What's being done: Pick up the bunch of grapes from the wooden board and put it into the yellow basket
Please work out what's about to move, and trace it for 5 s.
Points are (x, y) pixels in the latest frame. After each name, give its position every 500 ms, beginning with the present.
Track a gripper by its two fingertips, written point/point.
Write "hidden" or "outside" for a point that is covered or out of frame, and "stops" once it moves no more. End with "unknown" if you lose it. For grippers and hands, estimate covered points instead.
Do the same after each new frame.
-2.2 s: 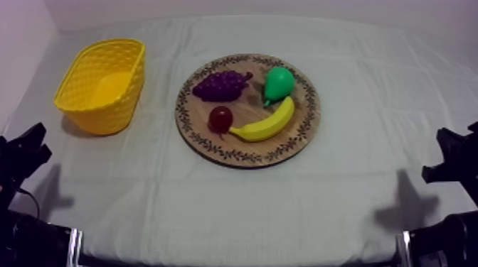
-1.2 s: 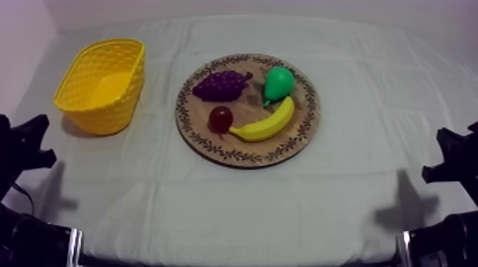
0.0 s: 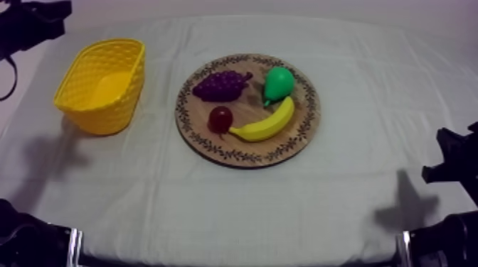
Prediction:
robot's left gripper: (69, 11)/(69, 11) outside outside outside (198, 14)/(198, 14) (202, 22)/(202, 22) (202, 13)/(202, 13) (196, 13)/(200, 24) (190, 5)/(209, 47) (201, 24)/(219, 64) (210, 52)/(225, 86)

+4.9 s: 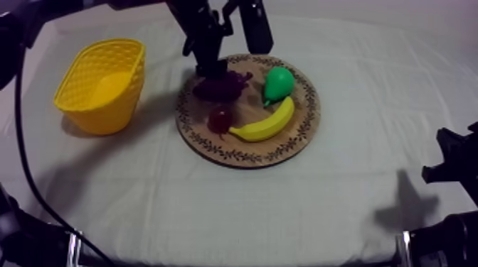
purple bunch of grapes: (222, 86) (221, 84) (220, 80) (220, 79) (217, 74) (212, 66) (168, 42) (121, 35) (88, 38) (101, 63) (105, 84)
robot's left gripper: (210, 47)/(226, 82) (212, 65)/(227, 97) (214, 69)/(228, 100) (215, 73)/(227, 96) (211, 70)/(224, 93) (205, 61)/(224, 86) (155, 39)/(183, 57) (84, 43)/(112, 50) (79, 38)/(107, 41) (93, 67)/(119, 70) (97, 87)/(122, 90)

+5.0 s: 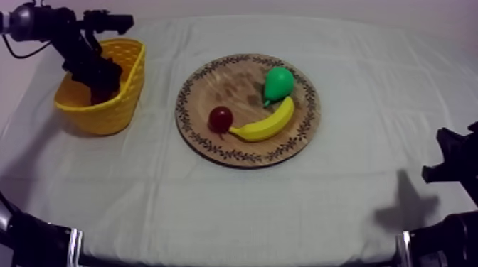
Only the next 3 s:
robot's left gripper: (97, 87)/(122, 90) (92, 88)/(125, 91) (87, 76)/(115, 77) (65, 88)/(83, 87) (66, 142)/(68, 142) (64, 142)/(64, 142) (51, 129)/(51, 129)

